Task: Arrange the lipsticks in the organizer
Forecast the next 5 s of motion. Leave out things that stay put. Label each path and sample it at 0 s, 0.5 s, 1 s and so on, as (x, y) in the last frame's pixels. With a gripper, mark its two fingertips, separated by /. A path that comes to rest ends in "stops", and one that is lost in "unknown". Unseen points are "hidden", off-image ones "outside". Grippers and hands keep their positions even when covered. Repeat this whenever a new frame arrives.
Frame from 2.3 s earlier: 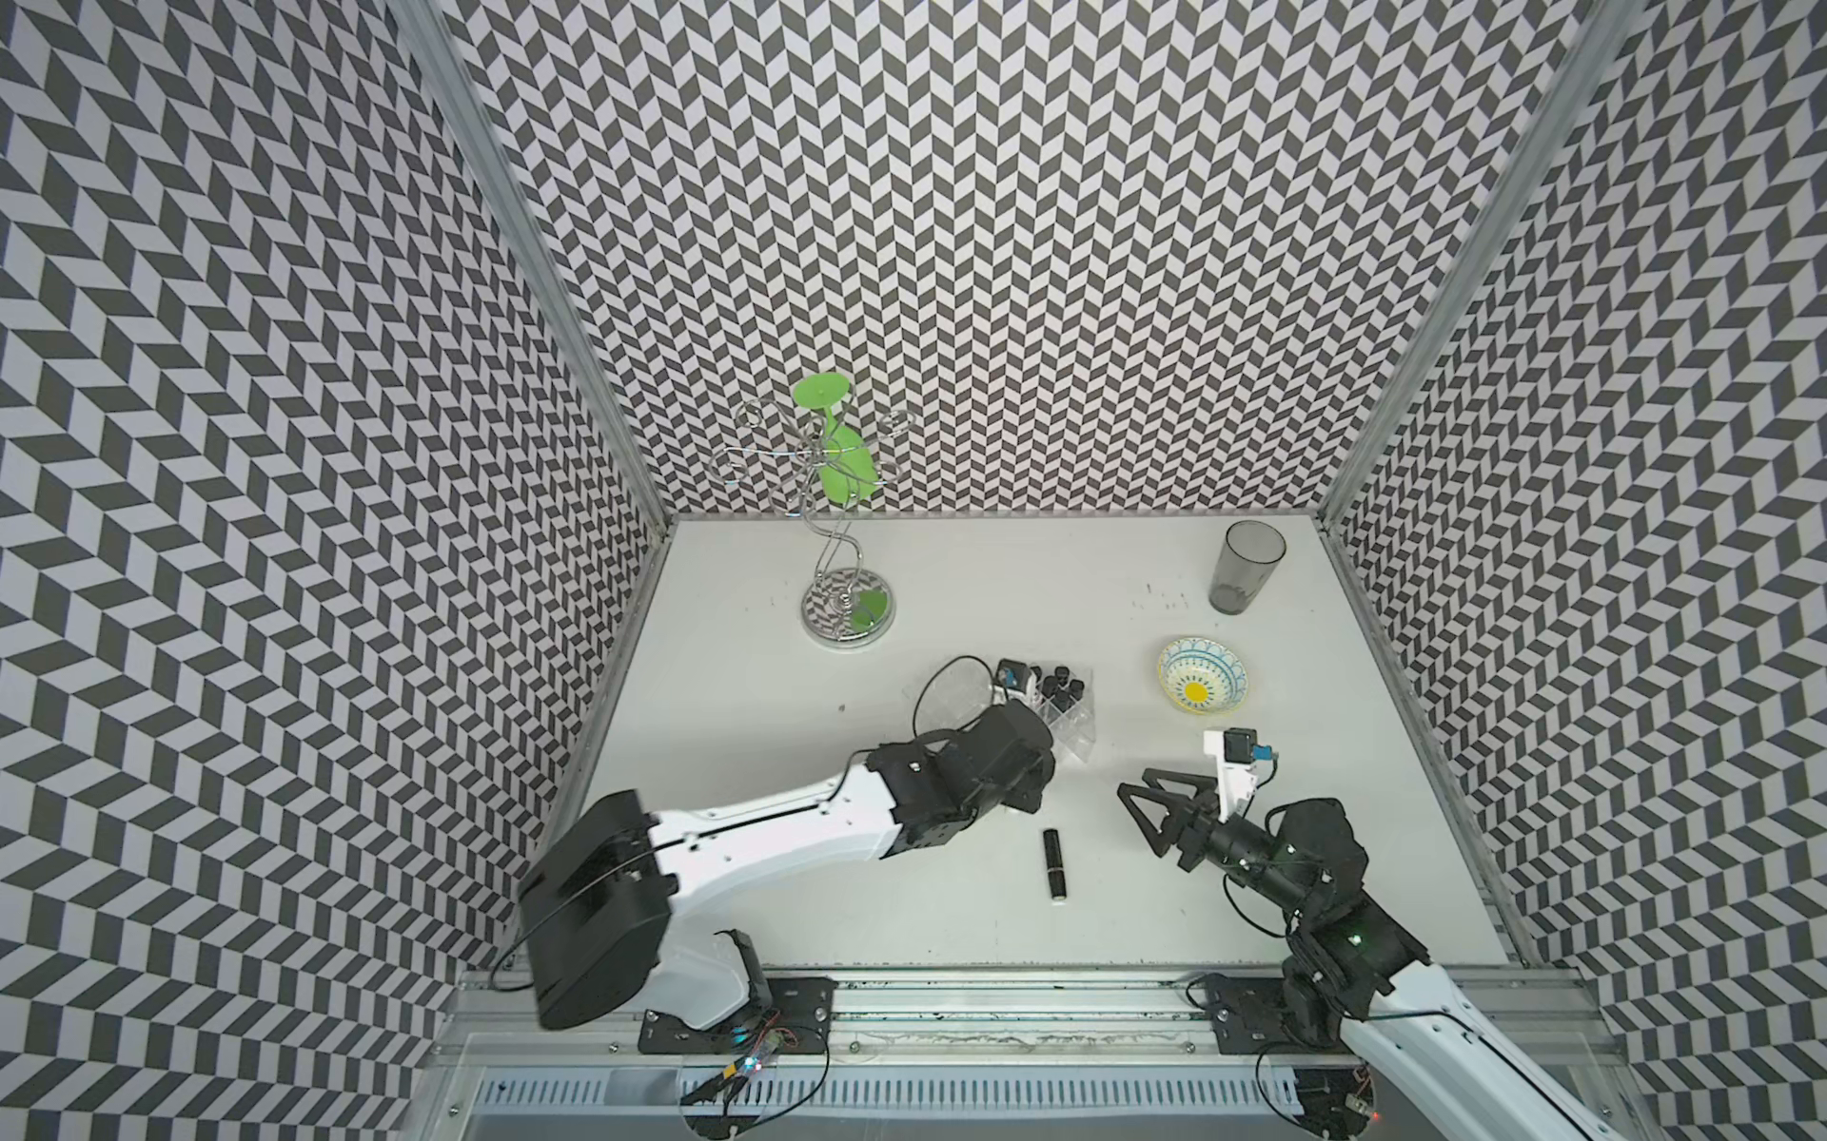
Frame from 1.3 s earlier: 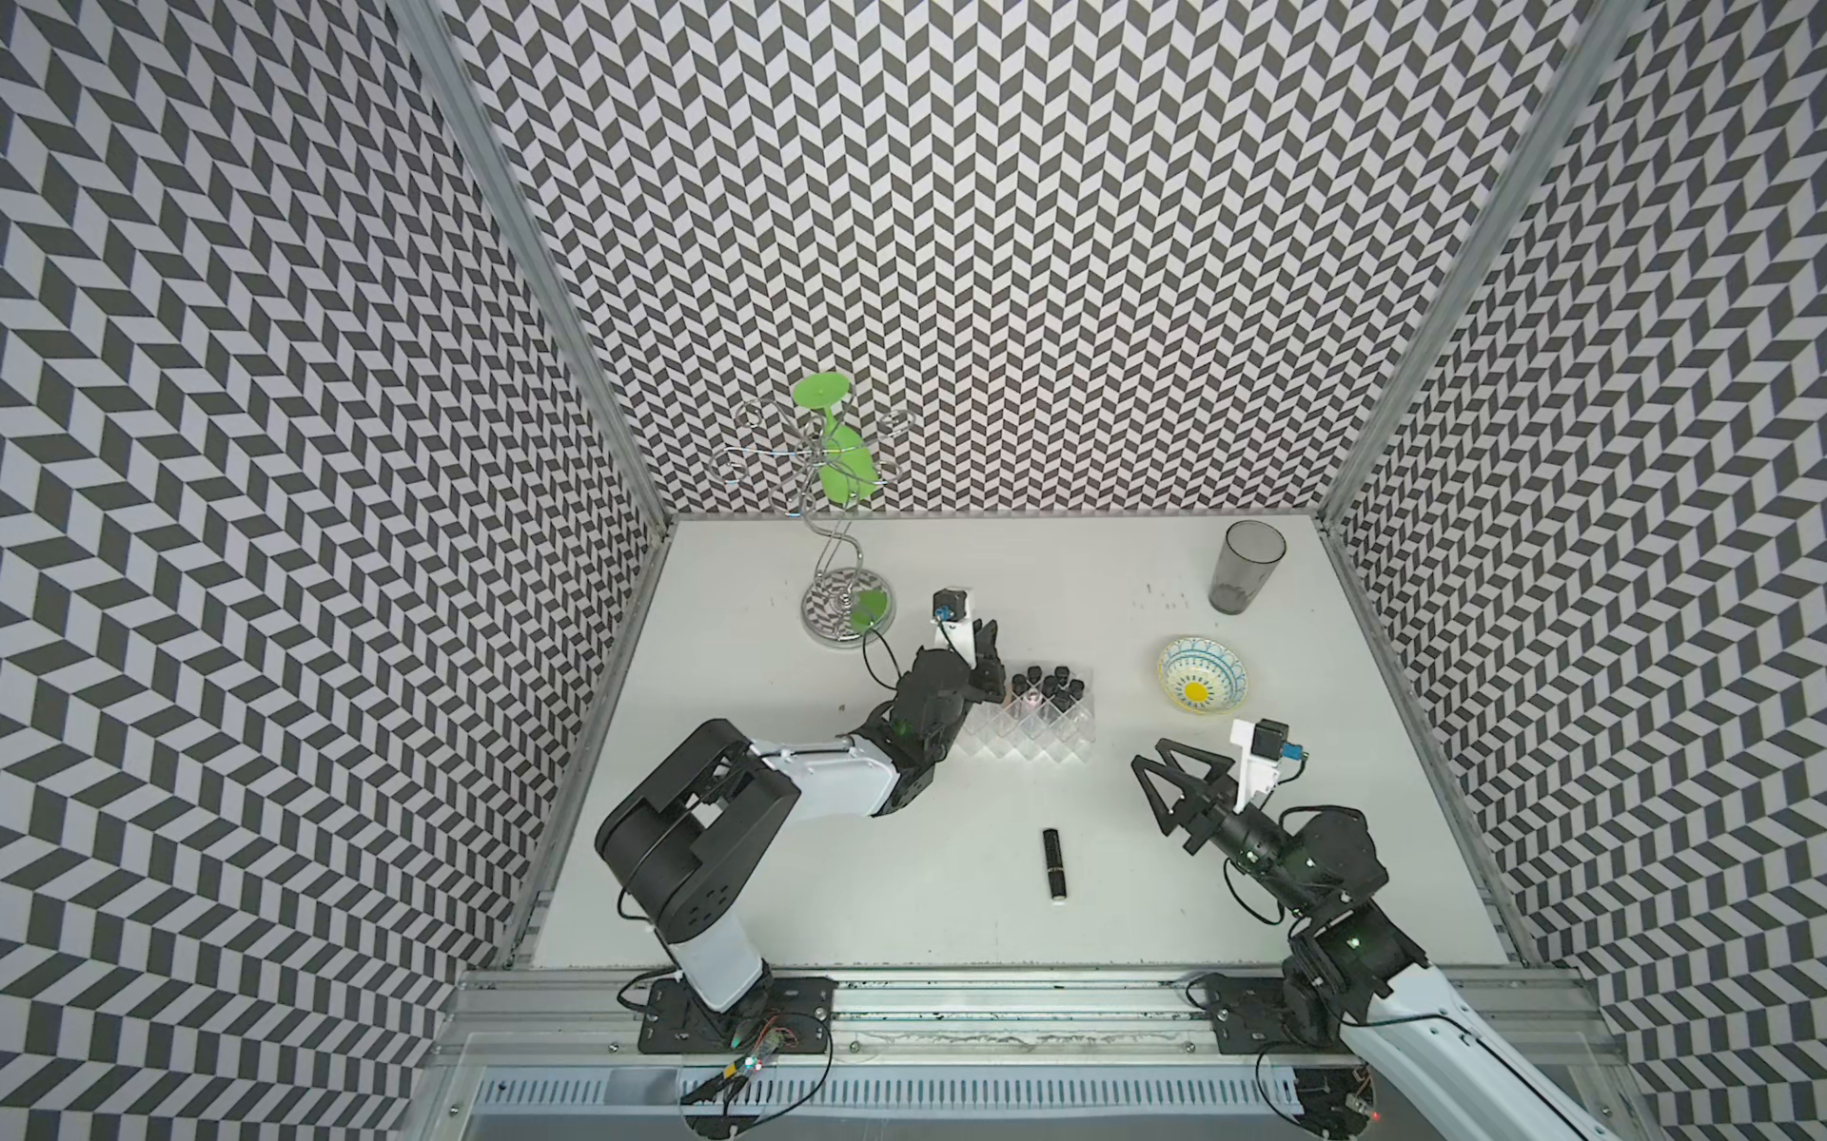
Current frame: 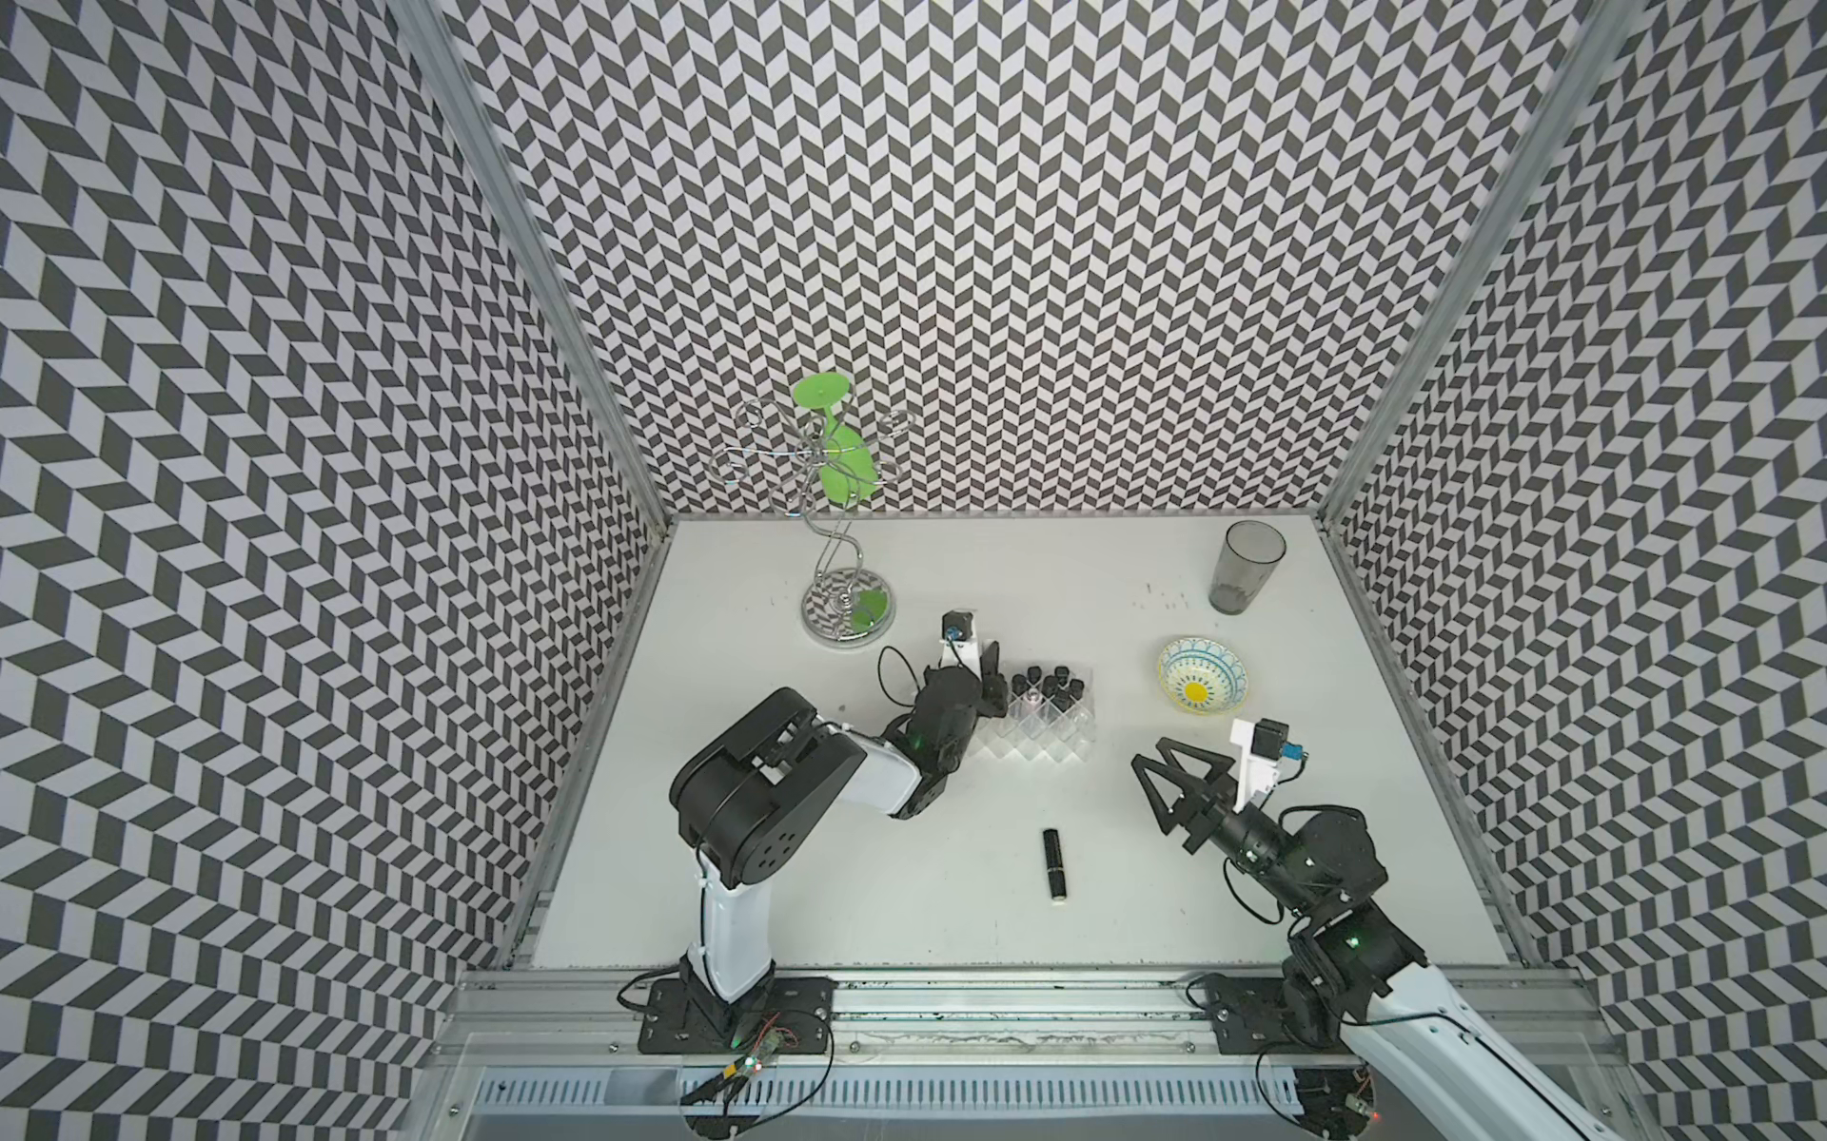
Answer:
robot's left gripper: (979, 643)/(998, 645) (980, 654)/(989, 655) (976, 641)/(986, 642) (974, 578)/(1012, 579) (975, 633)/(1011, 635) (991, 639)/(1015, 640) (996, 644)/(1008, 644) (1000, 637)/(1010, 638) (1016, 667)/(1027, 672) (1024, 653)/(1035, 658) (1043, 652)/(1055, 658)

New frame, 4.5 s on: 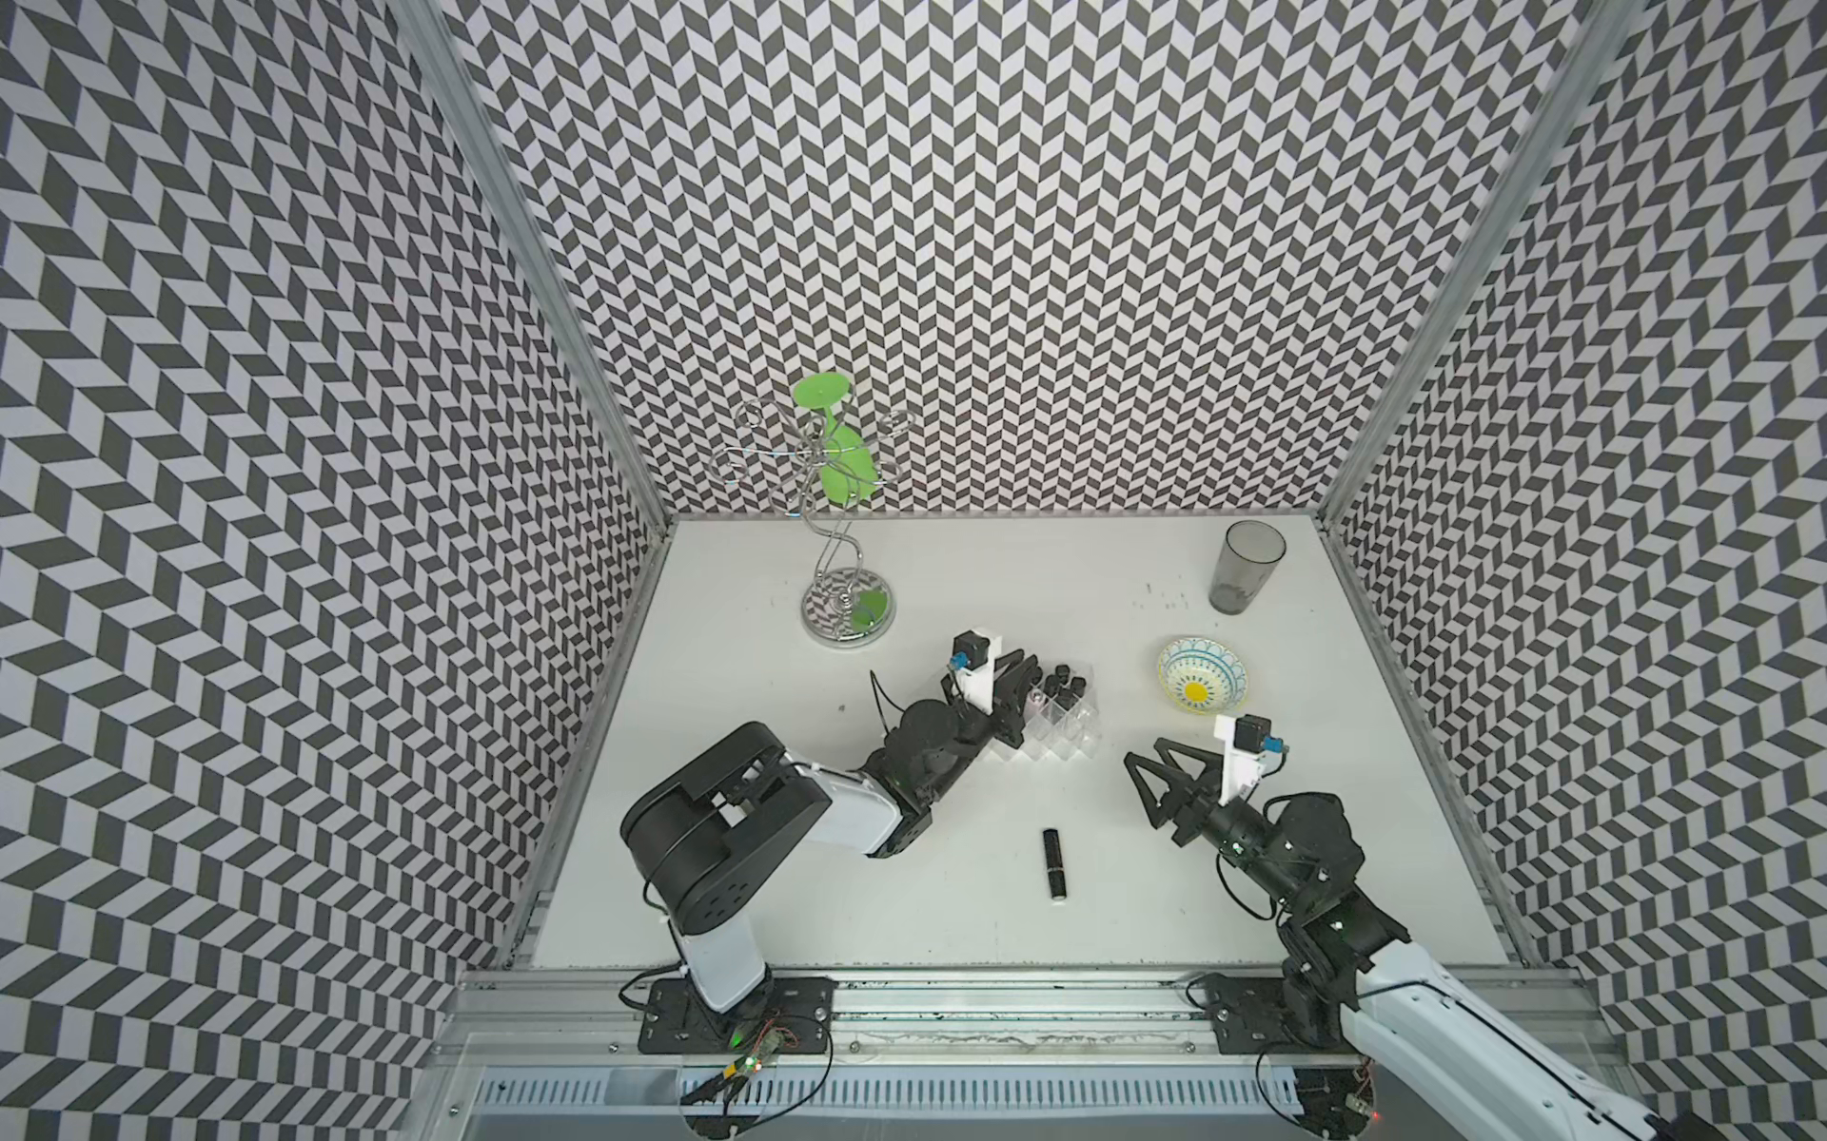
robot's left gripper: (1024, 653)/(1035, 658) (1043, 652)/(1055, 658) (1047, 643)/(1059, 649) (1046, 642)/(1058, 647) (1027, 660)/(1045, 668) (1018, 639)/(1048, 652) (952, 718)/(990, 736) (933, 732)/(971, 750) (929, 744)/(966, 762) stops
robot's right gripper: (1126, 757)/(1155, 745) (1126, 758)/(1154, 745) (1126, 758)/(1154, 745) (1126, 757)/(1154, 745) (1126, 757)/(1155, 744) (1092, 801)/(1119, 788) (1026, 840)/(1060, 827) (1020, 839)/(1045, 831) (1018, 840)/(1052, 827) (1018, 865)/(1048, 850) (1023, 852)/(1035, 845)

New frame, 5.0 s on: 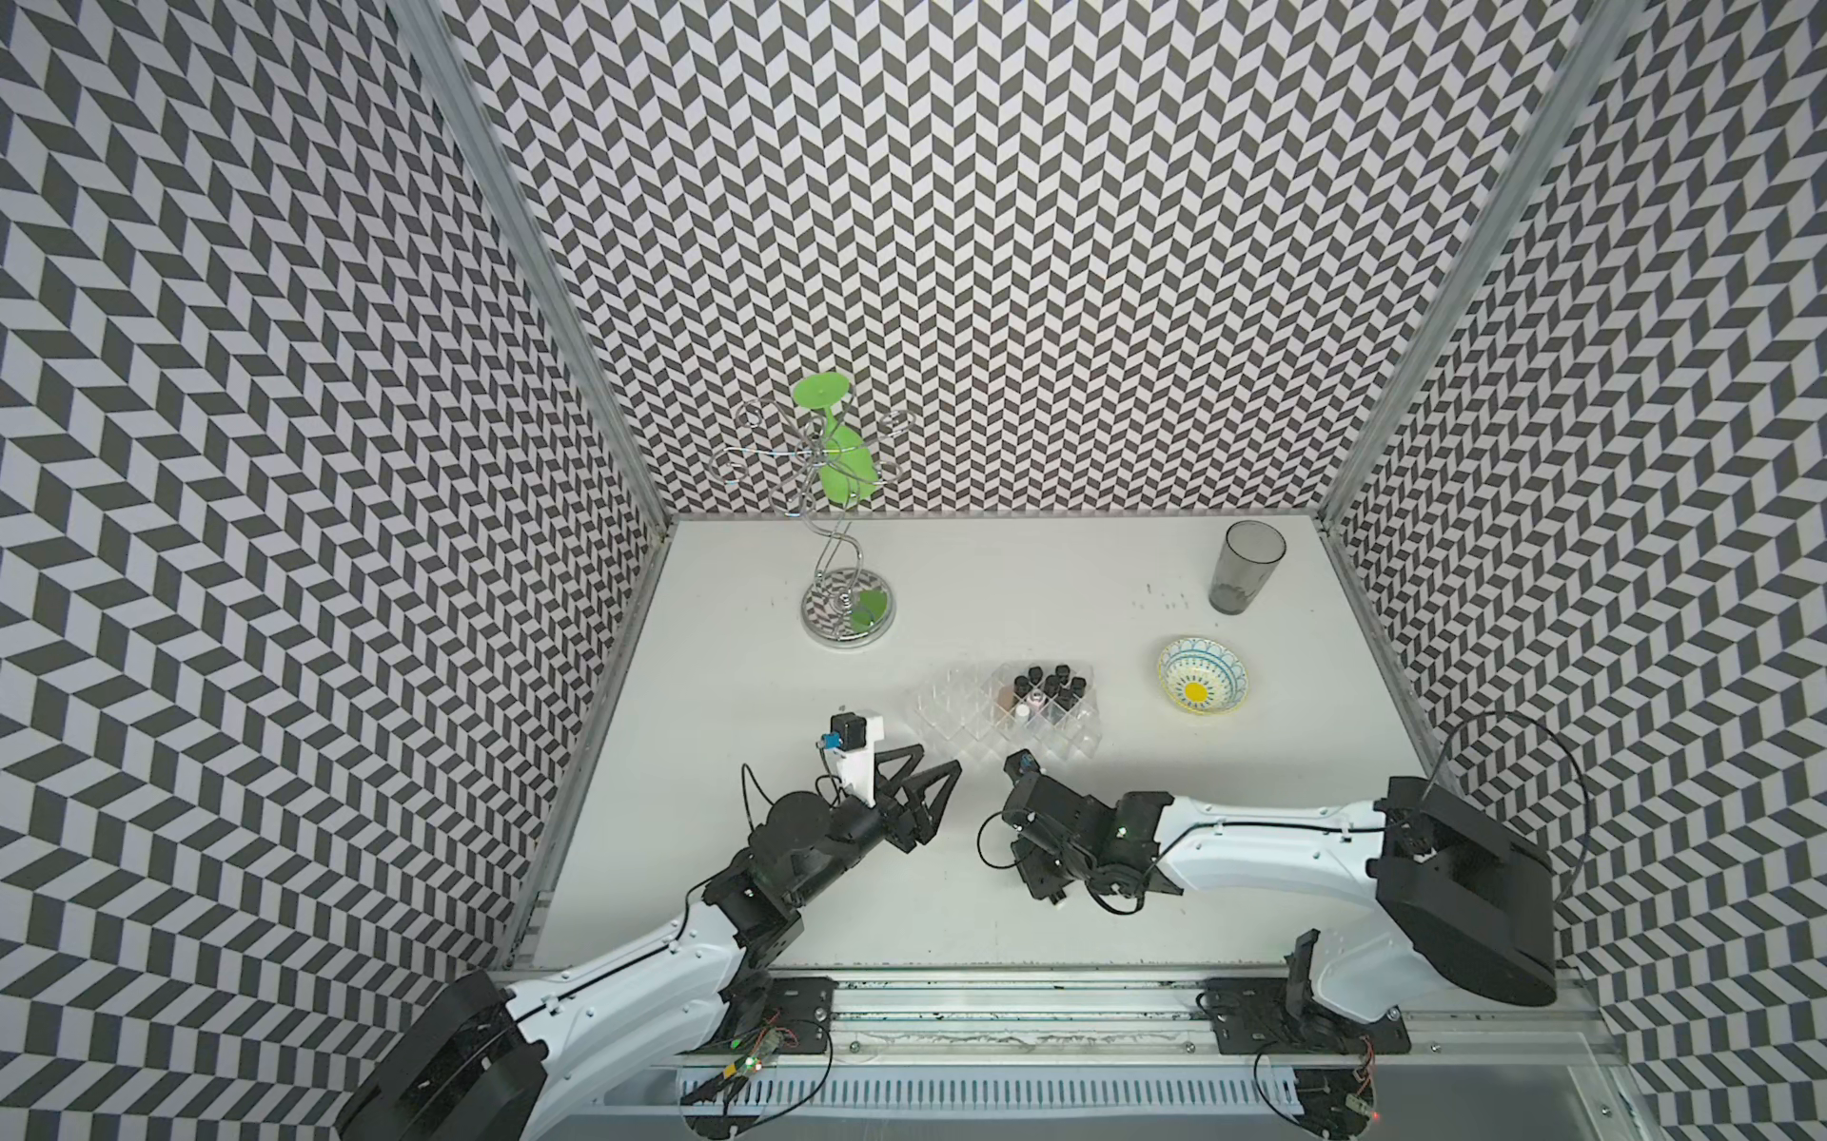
robot's left gripper: (924, 750)/(960, 767) (935, 754)/(968, 772) (948, 756)/(980, 773) (959, 748)/(992, 764) (958, 743)/(991, 758) (956, 742)/(988, 756) (959, 741)/(990, 755) (935, 712)/(970, 725) (770, 630)/(849, 621) (704, 695)/(779, 679) (714, 667)/(786, 654)
robot's right gripper: (1023, 852)/(1035, 845) (1034, 729)/(1046, 724) (1064, 686)/(1077, 682) (1046, 676)/(1058, 672) (1048, 680)/(1060, 676) (1050, 681)/(1063, 677) (1048, 697)/(1060, 692) (1049, 681)/(1101, 662) (1107, 639)/(1185, 627) (1190, 675)/(1271, 666) (1213, 655)/(1290, 661)

